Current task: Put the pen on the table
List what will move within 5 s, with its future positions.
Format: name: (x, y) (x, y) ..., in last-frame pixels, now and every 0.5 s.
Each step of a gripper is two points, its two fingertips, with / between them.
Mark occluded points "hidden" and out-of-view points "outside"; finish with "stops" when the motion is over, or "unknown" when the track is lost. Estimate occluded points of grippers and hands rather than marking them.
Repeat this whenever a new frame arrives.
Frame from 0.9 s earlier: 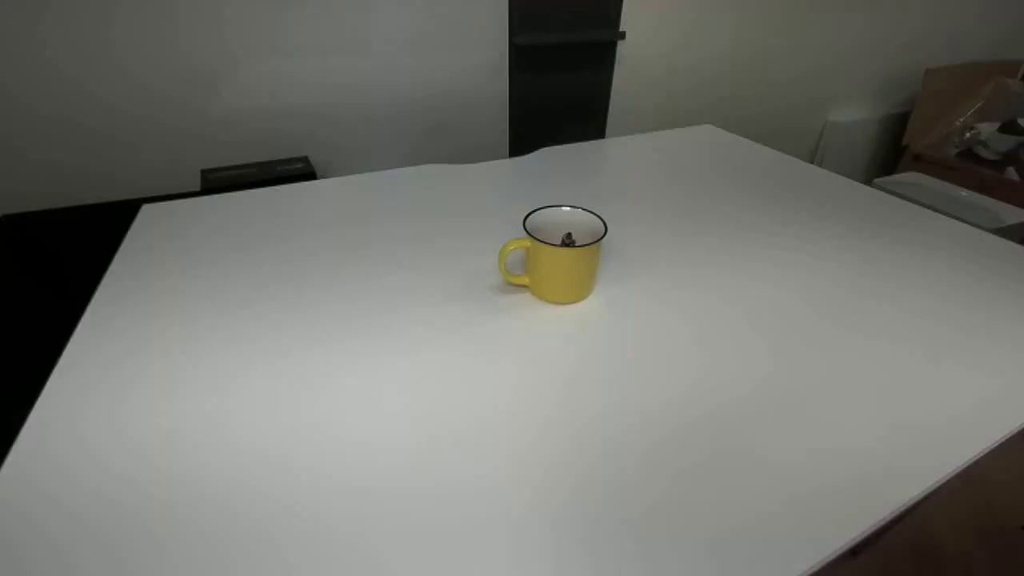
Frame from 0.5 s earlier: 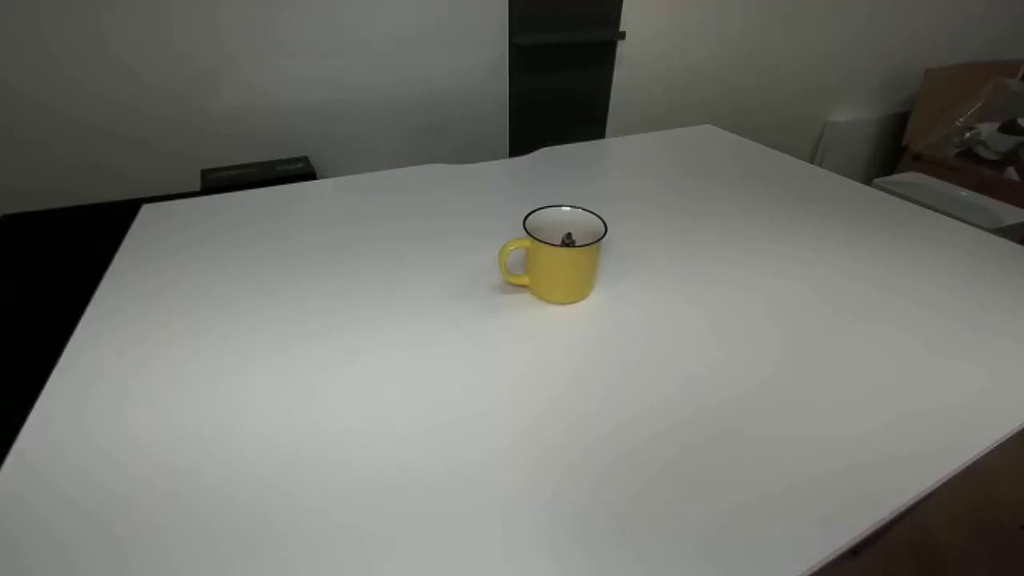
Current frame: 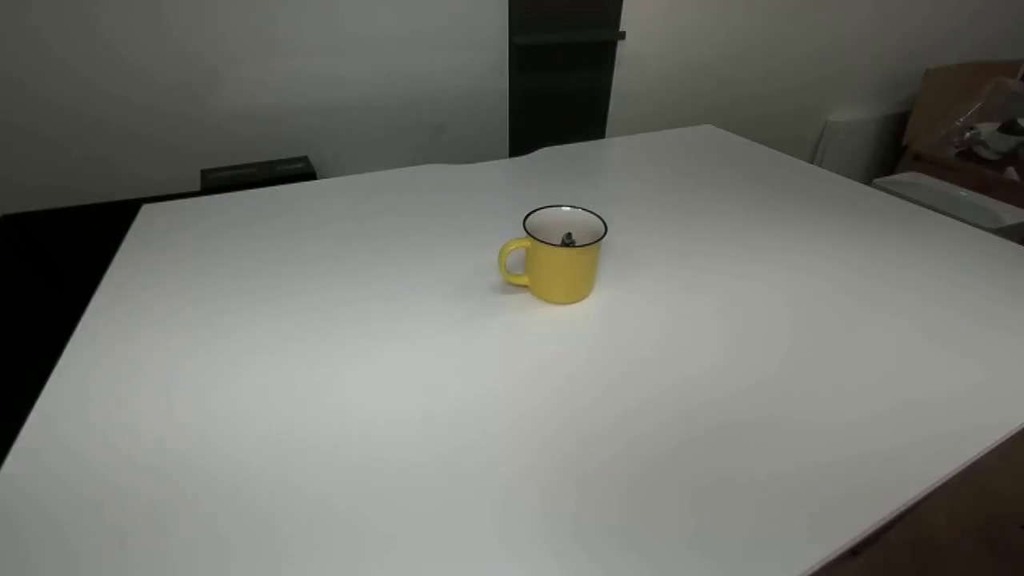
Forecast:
gripper: outside outside outside (844, 28)/(756, 41) (794, 44)/(709, 58) (695, 105)/(620, 117) (601, 170)/(533, 186) (574, 195)/(505, 211) (587, 202)/(515, 220) (623, 216)/(547, 234) (618, 225)/(572, 236)

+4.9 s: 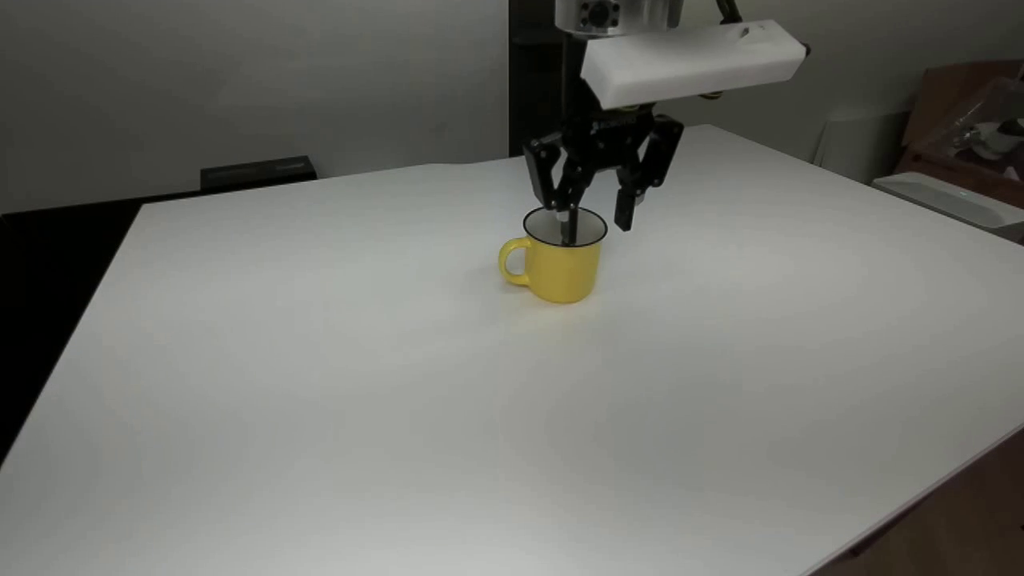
black pen: (565, 256) (572, 250) (571, 235) (570, 219) (572, 176) (581, 105) (600, 97) (622, 106) (637, 102) (639, 123) (636, 165)
gripper: (620, 224)/(569, 237) (605, 226)/(595, 228) (606, 223)/(603, 224) (593, 196)/(590, 196) (590, 131)/(587, 132) (598, 42)/(595, 43) (647, 21)/(643, 22) (675, 58)/(672, 58) (668, 55)/(665, 55) (709, 95)/(706, 94) (690, 142)/(688, 142)

